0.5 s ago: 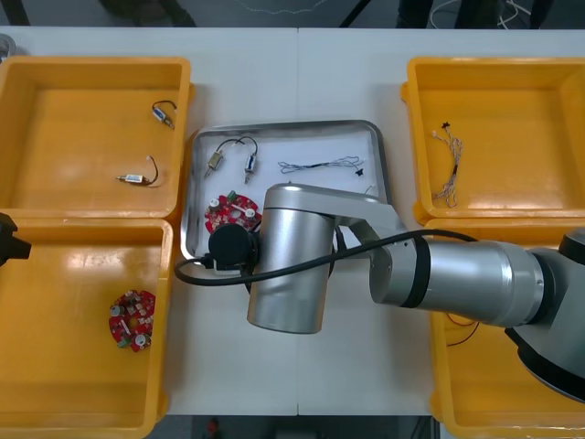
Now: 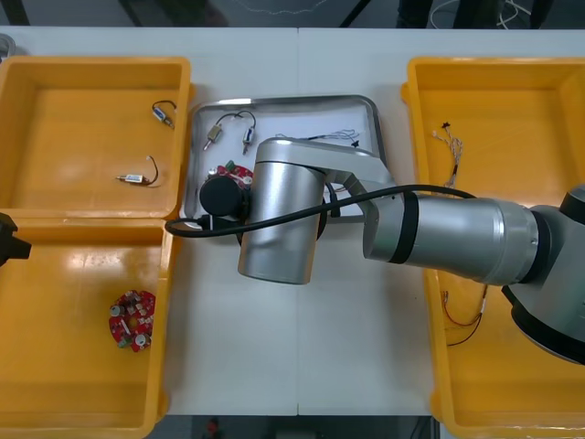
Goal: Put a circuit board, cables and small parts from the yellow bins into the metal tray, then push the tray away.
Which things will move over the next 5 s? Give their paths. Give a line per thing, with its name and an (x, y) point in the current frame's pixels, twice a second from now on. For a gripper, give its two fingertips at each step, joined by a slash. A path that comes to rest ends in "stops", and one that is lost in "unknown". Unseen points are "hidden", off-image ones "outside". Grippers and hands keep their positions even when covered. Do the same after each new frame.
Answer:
metal tray: (284, 160) (288, 142) (291, 124) (295, 107) (298, 91) (300, 82) stops
round red circuit board: (230, 183) (235, 163) (239, 144) (244, 125) (249, 110) (252, 101) stops
small yellow-labelled solenoid: (217, 131) (223, 112) (230, 93) (236, 75) (240, 59) (242, 50) stops
small silver solenoid: (249, 134) (255, 115) (261, 96) (267, 79) (270, 64) (272, 56) (272, 56) hidden (272, 56) stops
bundled grey cable: (320, 138) hidden hidden hidden hidden (336, 66) (336, 66) hidden (336, 66) stops
multicoloured cable: (324, 178) (327, 161) (330, 143) (332, 126) (335, 111) (337, 102) stops
robot's right gripper: (285, 225)/(285, 218) (289, 205)/(289, 198) (287, 188)/(288, 181) (291, 170)/(291, 163) (295, 150)/(296, 144) (296, 145)/(298, 129) (291, 157)/(296, 130) (305, 186)/(312, 156) (333, 202)/(353, 175) (421, 217)/(451, 201) (517, 226)/(551, 220)

